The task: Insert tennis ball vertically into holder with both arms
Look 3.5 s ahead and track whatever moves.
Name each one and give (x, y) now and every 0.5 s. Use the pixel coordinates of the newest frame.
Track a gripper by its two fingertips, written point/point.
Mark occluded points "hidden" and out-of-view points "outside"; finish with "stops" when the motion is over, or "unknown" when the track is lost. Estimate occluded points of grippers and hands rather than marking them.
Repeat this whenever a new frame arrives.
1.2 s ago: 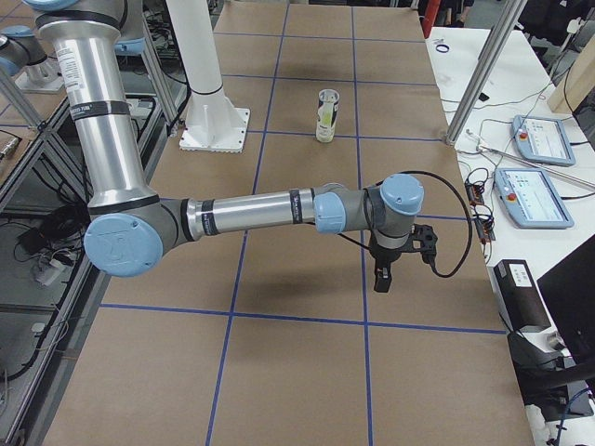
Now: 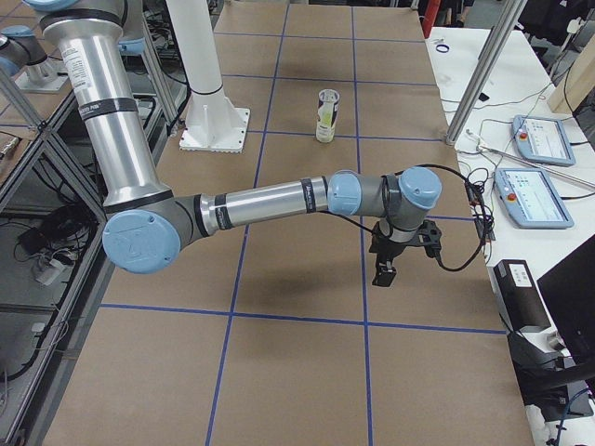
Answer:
robot's right gripper: (373, 253)/(376, 283) (372, 252)/(376, 282) (370, 255)/(374, 285) (366, 262)/(370, 292) (358, 261)/(362, 291) (340, 267)/(343, 297) (331, 281)/(335, 311) (330, 283)/(334, 313)

